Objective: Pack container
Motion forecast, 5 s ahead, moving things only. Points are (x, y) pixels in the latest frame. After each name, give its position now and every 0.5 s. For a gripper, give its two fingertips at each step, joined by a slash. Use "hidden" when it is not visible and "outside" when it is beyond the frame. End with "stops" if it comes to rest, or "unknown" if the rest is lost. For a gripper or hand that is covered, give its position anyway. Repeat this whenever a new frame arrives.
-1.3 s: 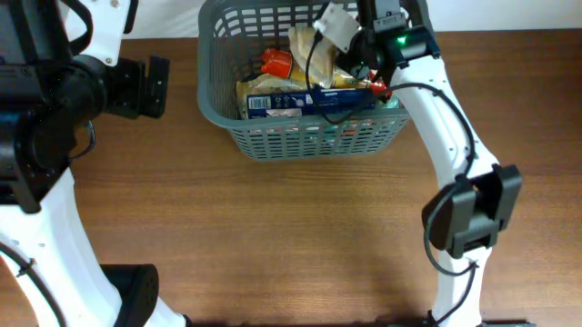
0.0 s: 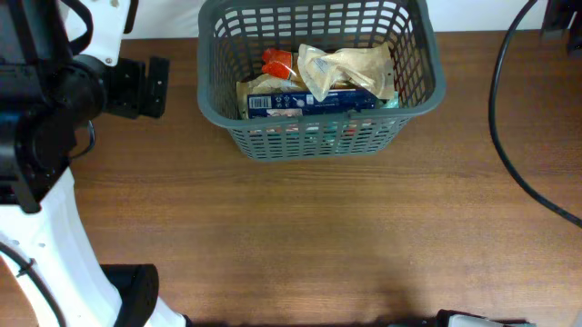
robot's left gripper: (92, 48)/(167, 67) (92, 48)/(167, 67) (92, 48)/(166, 67) (92, 48)/(166, 67) (92, 48)/(166, 67) (92, 48)/(166, 67) (90, 128)/(165, 145) (117, 182)/(183, 189) (140, 190)/(197, 194) (151, 196)/(203, 201) (154, 199)/(205, 204)
robot's right gripper: outside (515, 23)/outside (486, 152)/(565, 137) (403, 219)/(450, 201) (395, 227)/(439, 209) stops

